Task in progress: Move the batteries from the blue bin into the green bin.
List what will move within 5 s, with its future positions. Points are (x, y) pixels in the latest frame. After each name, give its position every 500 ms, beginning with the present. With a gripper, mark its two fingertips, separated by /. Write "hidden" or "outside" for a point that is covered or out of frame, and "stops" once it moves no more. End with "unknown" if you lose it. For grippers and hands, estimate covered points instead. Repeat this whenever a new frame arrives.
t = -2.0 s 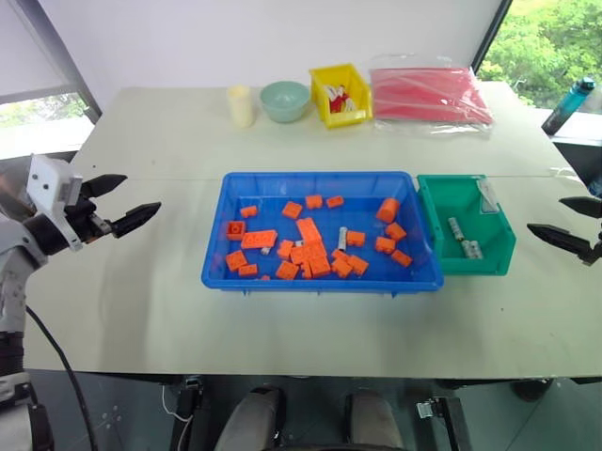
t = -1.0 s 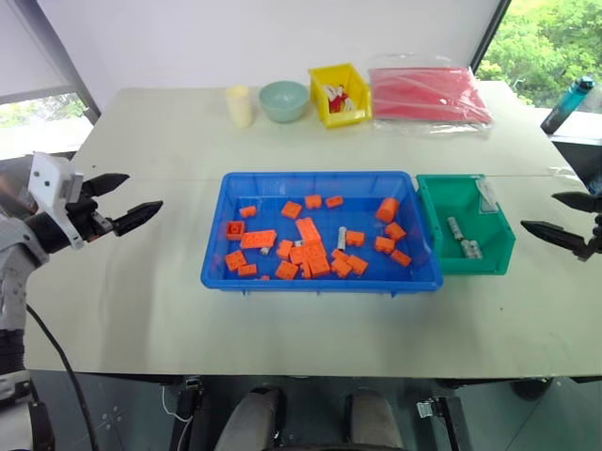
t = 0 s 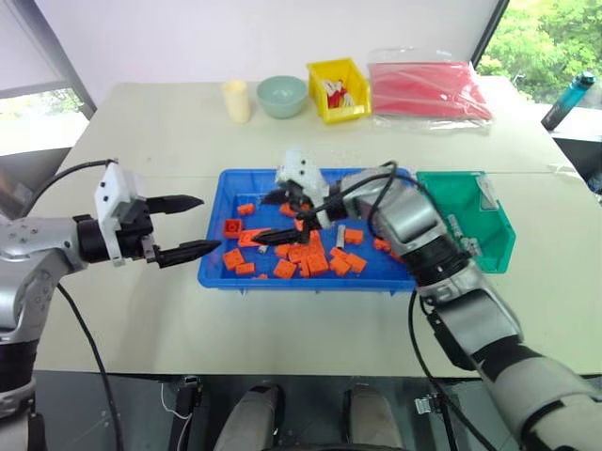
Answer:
grey battery: (264, 244) (260, 244) (254, 242) (252, 242) (252, 242) (252, 242) (302, 217) (404, 197) (448, 224) hidden hidden
grey battery: (340, 237) (335, 236) (329, 236) (325, 235) hidden hidden hidden (339, 235) (335, 235) stops
long orange brick: (255, 237) (252, 232) (243, 222) (242, 195) (242, 203) (242, 203) (249, 202) (256, 200) (253, 201) stops
long orange brick: (306, 229) hidden hidden (291, 225) hidden hidden (300, 218) (307, 217) (304, 217) stops
left gripper: (204, 202)/(222, 242) (205, 203)/(225, 242) (204, 203)/(226, 242) (208, 198)/(230, 238) (211, 202)/(231, 241) (208, 203)/(227, 241) (212, 204)/(230, 243) (234, 200)/(246, 243) (242, 197)/(253, 240) (232, 202)/(246, 246) (222, 207)/(238, 252)
right gripper: (251, 239)/(261, 201) (253, 237)/(263, 210) (247, 228)/(258, 213) (237, 204)/(254, 186) (243, 244)/(261, 214) (245, 254)/(258, 229) (292, 227)/(307, 209) (393, 195)/(422, 183) (418, 211)/(452, 199) (359, 225)/(378, 208) (300, 240)/(305, 217)

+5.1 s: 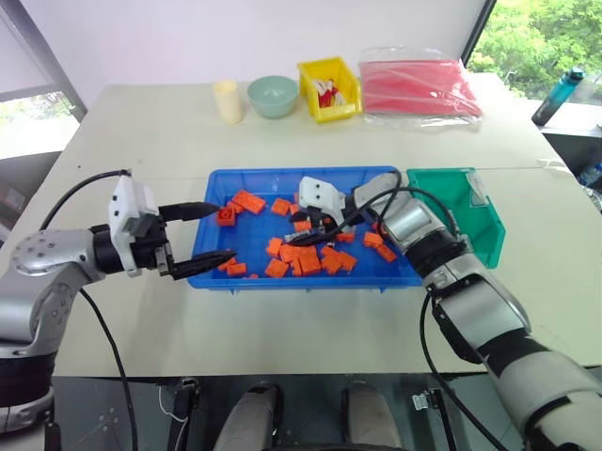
grey battery: (297, 236) (296, 234) (296, 233) (297, 231) (298, 228) (299, 225) (297, 225) (299, 227) (316, 215) (398, 173) (455, 231)
long orange brick: (301, 218) (299, 218) (299, 217) (302, 218) (304, 216) (306, 215) (305, 214) (307, 214) (310, 214) stops
left gripper: (220, 208)/(237, 253) (218, 205)/(236, 251) (218, 205)/(236, 250) (218, 203)/(236, 248) (218, 200)/(236, 245) (219, 198)/(237, 243) (225, 195)/(242, 241) (227, 198)/(242, 243) (231, 201)/(246, 245) (249, 207)/(263, 252) (257, 204)/(268, 248)
right gripper: (288, 242)/(290, 219) (289, 236)/(291, 211) (287, 232)/(288, 207) (288, 234)/(292, 213) (291, 230)/(296, 216) (291, 218)/(301, 207) (291, 221)/(299, 201) (288, 229)/(298, 212) (304, 220)/(315, 209) (387, 170)/(404, 160) (424, 207)/(452, 189)

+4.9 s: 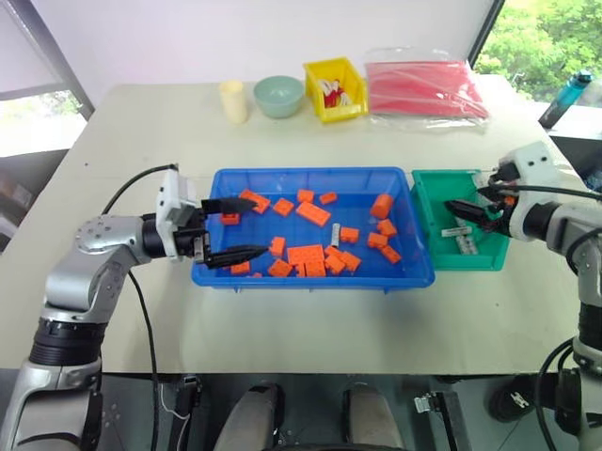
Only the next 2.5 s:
grey battery: (336, 235) (338, 235) (335, 234) (330, 222) (433, 173) (452, 223)
left gripper: (258, 204)/(269, 248) (254, 202)/(265, 247) (241, 204)/(257, 250) (239, 203)/(255, 248) (233, 200)/(250, 243) (224, 178)/(241, 216)
right gripper: (444, 203)/(477, 190) (346, 225)/(355, 184) (337, 246)/(337, 210) (332, 234)/(333, 209) (425, 179)/(451, 157) (455, 205)/(493, 182)

